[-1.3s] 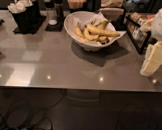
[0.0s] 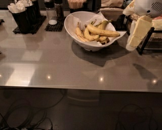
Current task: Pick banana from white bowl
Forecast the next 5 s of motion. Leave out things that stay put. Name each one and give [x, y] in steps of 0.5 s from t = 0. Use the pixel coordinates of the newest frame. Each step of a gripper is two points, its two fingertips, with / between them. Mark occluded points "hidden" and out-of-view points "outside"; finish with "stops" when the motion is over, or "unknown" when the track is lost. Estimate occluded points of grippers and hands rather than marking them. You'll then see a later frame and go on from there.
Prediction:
robot gripper: [129, 49]/[124, 13] [129, 48]/[126, 13] [124, 46]/[123, 14] [121, 41]/[119, 11] [117, 37]/[117, 9] [113, 34]/[113, 11] [111, 29]/[111, 18] [110, 31]/[110, 17] [109, 33]/[110, 18] [109, 34]/[109, 20] [111, 36]/[110, 21]

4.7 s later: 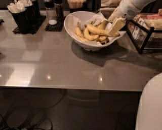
long yellow banana: [103, 31] [103, 31] [103, 31] [103, 31] [103, 31] [102, 31] [102, 30] [102, 29] [102, 27] [106, 26] [111, 27]
robot gripper: [109, 35]/[109, 21] [111, 36]/[110, 22] [110, 37]/[109, 23] [109, 37]/[108, 23] [109, 38]/[107, 25] [109, 39]/[107, 27] [108, 37]/[108, 28] [108, 34]/[108, 26] [107, 32]/[108, 24] [112, 32]/[113, 24] [116, 33]/[118, 25]

